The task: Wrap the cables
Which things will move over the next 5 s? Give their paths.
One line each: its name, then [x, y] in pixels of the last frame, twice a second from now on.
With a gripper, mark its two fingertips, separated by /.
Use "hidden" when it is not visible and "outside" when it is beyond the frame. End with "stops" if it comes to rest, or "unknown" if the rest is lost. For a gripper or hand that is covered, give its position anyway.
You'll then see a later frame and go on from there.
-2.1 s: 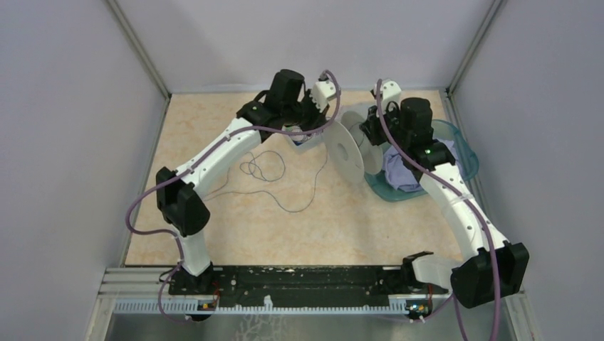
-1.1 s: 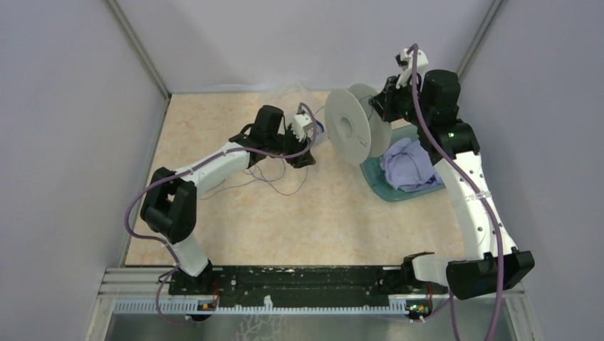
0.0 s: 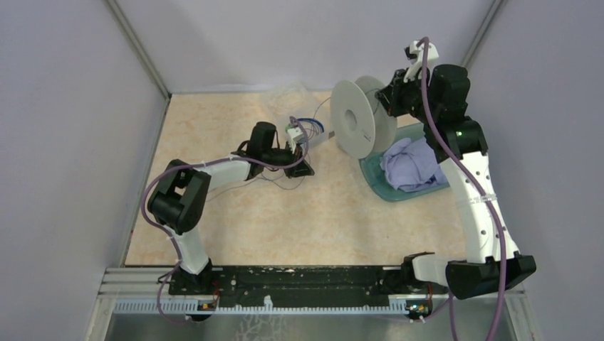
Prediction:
white cable spool: [363, 117] [369, 109] [373, 107] [369, 117] [369, 136] [360, 146] [352, 142] [350, 134] [355, 123] [357, 113] [363, 110]
thin blue cable: [274, 172] [280, 172] [294, 177] [284, 181] [277, 176] [271, 169] [270, 170] [275, 172] [276, 170] stops
robot's left gripper: [314, 172]/[314, 173] [311, 181]/[311, 181] [319, 205]/[319, 205] [340, 204]/[340, 204] [354, 174]/[354, 174] [331, 125]/[331, 125] [309, 130]/[309, 130] [303, 150]/[306, 154] [301, 157]/[307, 172] [307, 152]/[311, 168] [316, 157]/[318, 163]
robot's right gripper: [378, 92]/[379, 92] [384, 84]/[384, 84] [390, 80]/[390, 80] [382, 91]/[382, 91] [373, 113]/[374, 113] [365, 120]/[365, 120] [354, 124]/[354, 124] [358, 107]/[359, 106] [367, 93]/[368, 92] [369, 86]/[370, 86] [371, 84]/[371, 84]

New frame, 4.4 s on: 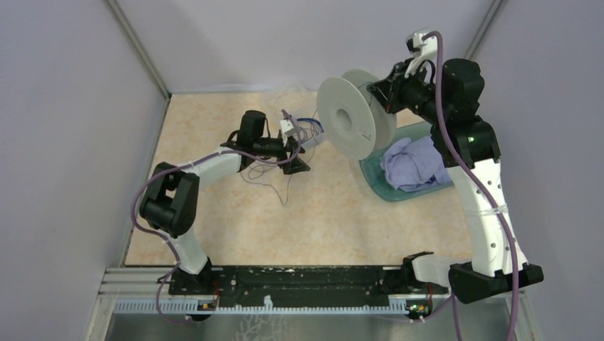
white cable spool: [357, 114] [362, 110] [367, 106] [373, 105] [378, 112] [374, 130] [367, 145] [359, 153] [347, 143] [346, 131] [352, 117]
thin blue cable: [277, 168] [279, 169] [281, 170] [285, 172] [291, 176] [297, 175] [288, 166] [282, 160] [279, 165] stops
robot's left gripper: [305, 152]/[310, 168] [315, 155]/[318, 164] [315, 165]/[315, 165] [314, 193]/[314, 193] [329, 211]/[329, 211] [353, 186]/[353, 186] [341, 146]/[341, 146] [314, 115]/[314, 115] [307, 131]/[307, 131] [306, 139]/[307, 141] [304, 152]/[308, 158]
robot's right gripper: [370, 85]/[370, 85] [369, 86]/[370, 85] [379, 82]/[380, 82] [391, 76]/[391, 76] [393, 87]/[394, 87] [383, 107]/[384, 107] [377, 121]/[377, 121] [362, 130]/[363, 129] [353, 118]/[354, 118] [358, 103]/[358, 102] [365, 89]/[365, 89]

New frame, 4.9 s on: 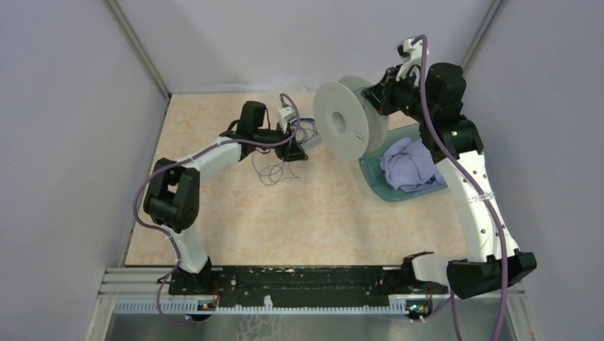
white cable spool: [351, 117] [355, 116] [356, 115] [356, 117] [356, 118] [360, 114] [362, 118] [360, 132] [356, 141] [353, 150] [351, 151]
thin blue cable: [277, 166] [276, 165] [275, 164] [278, 164] [282, 165] [288, 167] [298, 170] [304, 174] stops
robot's left gripper: [304, 152]/[308, 157] [300, 160]/[305, 168] [296, 157]/[301, 167] [298, 158]/[300, 167] [298, 162]/[302, 171] [310, 177]/[310, 177] [332, 196]/[332, 196] [353, 174]/[353, 174] [342, 152]/[342, 152] [332, 140]/[332, 140] [306, 134]/[307, 136]
robot's right gripper: [364, 91]/[364, 90] [369, 87]/[370, 87] [369, 88]/[369, 87] [368, 92]/[368, 91] [368, 91]/[369, 91] [372, 87]/[373, 87] [380, 90]/[381, 90] [369, 109]/[370, 109] [362, 123]/[362, 123] [353, 126]/[353, 125] [350, 128]/[351, 128]

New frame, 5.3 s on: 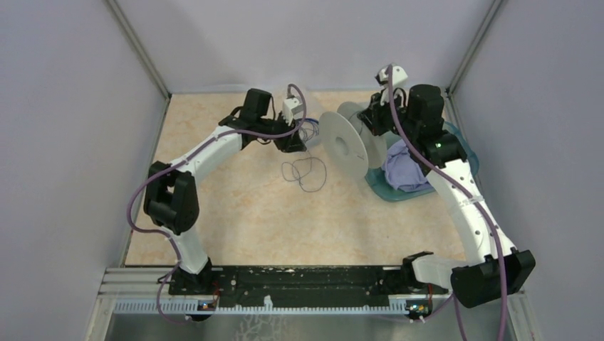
white cable spool: [353, 140] [351, 130] [347, 123] [346, 123] [347, 122] [349, 121] [356, 116] [368, 111] [372, 117] [374, 126] [371, 146]
thin blue cable: [306, 172] [339, 185] [337, 186] [331, 187] [331, 187] [330, 187] [330, 185] [328, 184] [331, 189] [336, 196] [346, 190]
robot's left gripper: [303, 144]/[306, 148] [299, 153]/[303, 166] [318, 153]/[318, 170] [337, 162]/[336, 177] [339, 167]/[339, 174] [342, 172]/[342, 173] [340, 179]/[340, 179] [335, 185]/[335, 185] [339, 202]/[339, 202] [350, 199]/[350, 199] [353, 175]/[353, 175]
robot's right gripper: [359, 114]/[359, 113] [360, 101]/[360, 101] [358, 89]/[358, 88] [356, 91]/[357, 91] [357, 90]/[357, 90] [359, 89]/[359, 89] [366, 87]/[366, 87] [381, 83]/[381, 83] [387, 83]/[388, 83] [386, 102]/[387, 102] [378, 122]/[379, 121]

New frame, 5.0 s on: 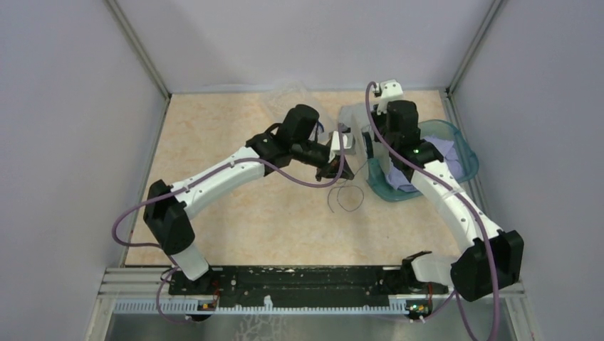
white cable spool: [371, 145] [365, 153] [362, 147] [360, 136] [355, 122] [348, 127] [342, 135] [341, 137] [344, 134] [351, 129] [359, 123]
thin blue cable: [346, 191] [332, 173] [334, 182] [339, 193] [337, 174] [330, 169] [324, 179] [322, 187] [321, 190] [317, 193] [314, 197]
robot's left gripper: [353, 177]/[353, 177] [331, 140]/[331, 140] [310, 120]/[310, 120] [306, 147]/[307, 152] [315, 158]/[317, 172] [319, 158]/[319, 178] [322, 157]/[317, 181] [321, 180]/[315, 193] [324, 188]/[322, 191] [314, 200]/[314, 200] [310, 208]/[310, 208]
robot's right gripper: [378, 121]/[379, 121] [370, 129]/[371, 128] [362, 135]/[363, 135] [363, 118]/[364, 117] [363, 89]/[364, 88] [359, 97]/[360, 96] [348, 105]/[348, 105] [347, 106]/[347, 106] [347, 106]/[348, 106] [360, 102]/[361, 102] [369, 95]/[370, 95]

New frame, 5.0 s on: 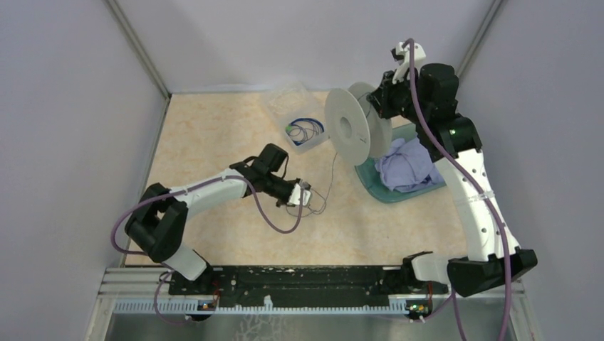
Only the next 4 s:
white cable spool: [359, 123] [363, 117] [365, 121] [364, 130] [363, 139] [358, 144] [352, 147] [346, 147] [338, 138]
thin blue cable: [314, 196] [317, 211] [324, 210] [335, 198] [336, 178] [321, 154] [300, 132] [287, 131] [287, 156]
robot's left gripper: [310, 207]/[310, 207] [315, 224]/[315, 224] [327, 216]/[327, 216] [345, 192]/[345, 192] [340, 152]/[340, 152] [315, 116]/[315, 116] [292, 95]/[292, 95] [281, 108]/[281, 108] [285, 130]/[285, 130]
robot's right gripper: [369, 96]/[370, 95] [373, 90]/[374, 90] [372, 98]/[373, 98] [371, 102]/[372, 101] [371, 117]/[372, 116] [364, 121]/[365, 121] [355, 122]/[355, 122] [348, 122]/[349, 122] [342, 112]/[343, 111]

